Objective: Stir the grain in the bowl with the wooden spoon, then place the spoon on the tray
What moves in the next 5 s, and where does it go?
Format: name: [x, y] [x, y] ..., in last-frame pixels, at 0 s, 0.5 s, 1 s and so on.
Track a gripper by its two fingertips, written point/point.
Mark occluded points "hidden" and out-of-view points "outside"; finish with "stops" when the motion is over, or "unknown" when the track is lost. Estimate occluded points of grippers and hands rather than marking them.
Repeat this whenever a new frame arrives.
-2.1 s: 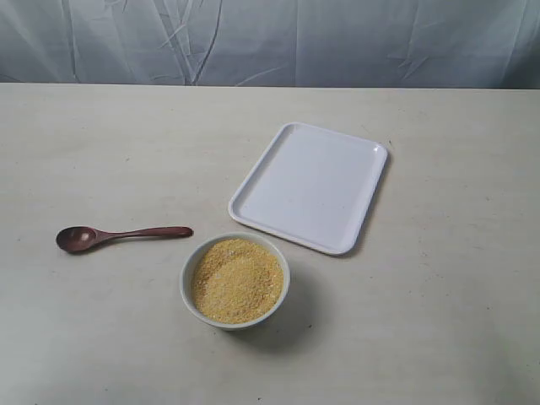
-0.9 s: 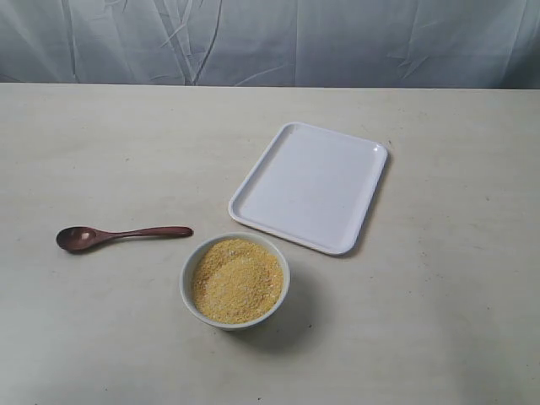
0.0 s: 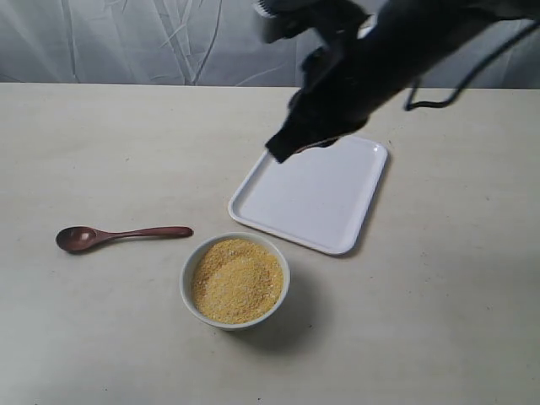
dark wooden spoon: [123, 236] [123, 236] [123, 236] [118, 221] [113, 205] [160, 181] [242, 150] [296, 251] [267, 261] [259, 266] [258, 267]
robot's right gripper: [278, 144]/[278, 144] [167, 202]/[167, 202] [144, 237]/[147, 212] [136, 239]/[139, 215] [139, 234]/[141, 226] [180, 154]/[184, 147] [259, 139]/[263, 132] [315, 249]/[314, 239] [284, 258]/[282, 248] [283, 262]/[279, 240] [277, 208]/[290, 186]

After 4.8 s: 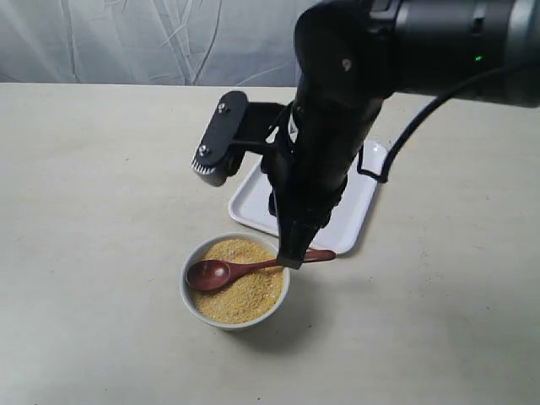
dark wooden spoon: [258, 267] [258, 267] [258, 267] [258, 267] [258, 267] [258, 268] [258, 274] [258, 249] [265, 208] [276, 167] [260, 210]
robot's right gripper: [288, 230]/[292, 206] [254, 221]/[275, 207] [362, 238]/[378, 248] [366, 255]/[381, 283] [310, 247]/[325, 278] [301, 233]/[311, 258] [307, 239]/[310, 247] [306, 214]/[307, 220] [321, 150]/[323, 155] [276, 93]/[284, 93] [251, 159]/[258, 157]

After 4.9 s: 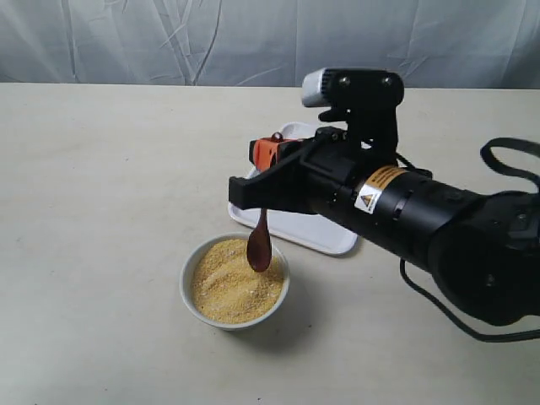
dark wooden spoon: [264, 205] [245, 228] [249, 217] [250, 224] [251, 237] [260, 235] [264, 227] [262, 229] [236, 222] [222, 227] [228, 233]
robot's right gripper: [254, 150]/[261, 149] [222, 195]/[229, 192] [228, 147]/[236, 145] [233, 190]/[240, 188] [225, 148]/[232, 146] [228, 194]/[235, 191] [241, 145]/[249, 143] [244, 183]/[251, 181] [225, 167]/[232, 165] [203, 164]/[211, 162] [204, 194]/[211, 191]

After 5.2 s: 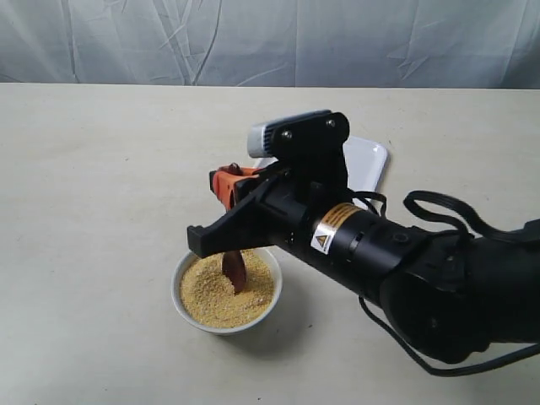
dark wooden spoon: [234, 232] [243, 185] [278, 162] [324, 155] [326, 174] [331, 180] [330, 189] [329, 193] stops
robot's right gripper: [214, 181]/[221, 178] [222, 151]/[230, 149] [289, 86]/[296, 87] [365, 104]/[370, 107] [330, 145]/[333, 149] [337, 132]/[356, 155] [348, 129]/[374, 148] [369, 127]/[397, 141] [411, 135]/[412, 135] [530, 115]/[531, 115] outside

